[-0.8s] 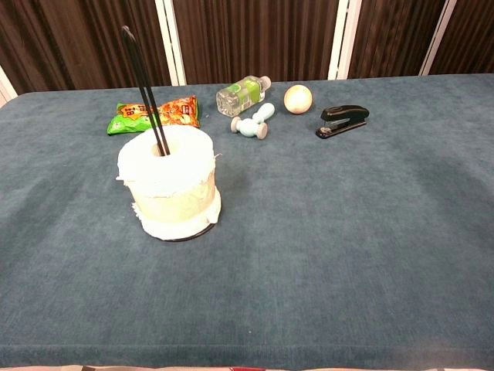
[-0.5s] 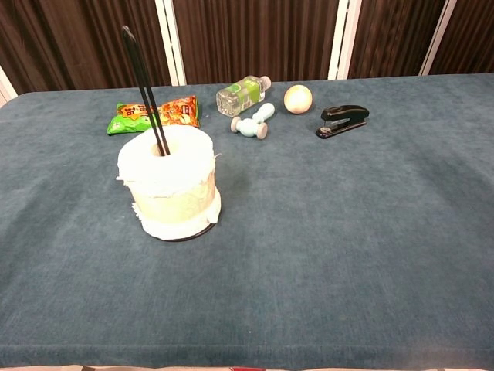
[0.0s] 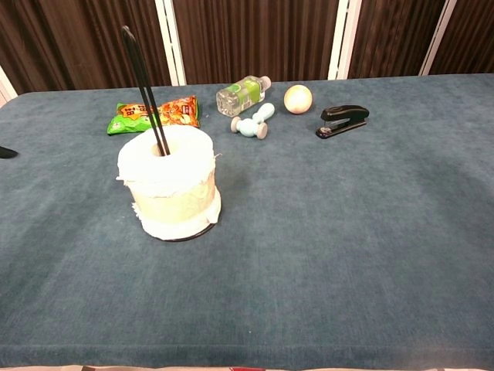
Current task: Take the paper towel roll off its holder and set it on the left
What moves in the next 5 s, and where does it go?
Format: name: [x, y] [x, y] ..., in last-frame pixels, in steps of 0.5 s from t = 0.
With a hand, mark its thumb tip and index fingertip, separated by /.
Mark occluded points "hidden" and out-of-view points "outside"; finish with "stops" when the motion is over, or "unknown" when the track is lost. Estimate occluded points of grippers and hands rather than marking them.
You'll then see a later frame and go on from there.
white paper towel roll: [170, 182] [170, 182] [189, 179] [203, 176] [215, 175] [213, 147] [196, 82] [134, 12] [55, 28] [14, 111] [12, 169]
black wire paper towel holder: [164, 151] [164, 151] [182, 150] [196, 147] [208, 146] [213, 146] [212, 143] [210, 137] stops
left robot hand: [0, 232]/[17, 154] [69, 209]/[91, 138] [126, 210]/[143, 136] [173, 201]/[179, 128] [201, 188]/[198, 126] [201, 154]/[197, 95] [179, 80]/[175, 35] outside outside outside outside

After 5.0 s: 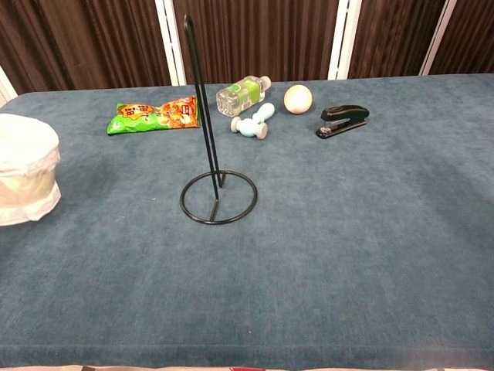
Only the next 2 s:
white paper towel roll: [12, 169] [11, 181] [8, 186] [6, 191] [6, 191]

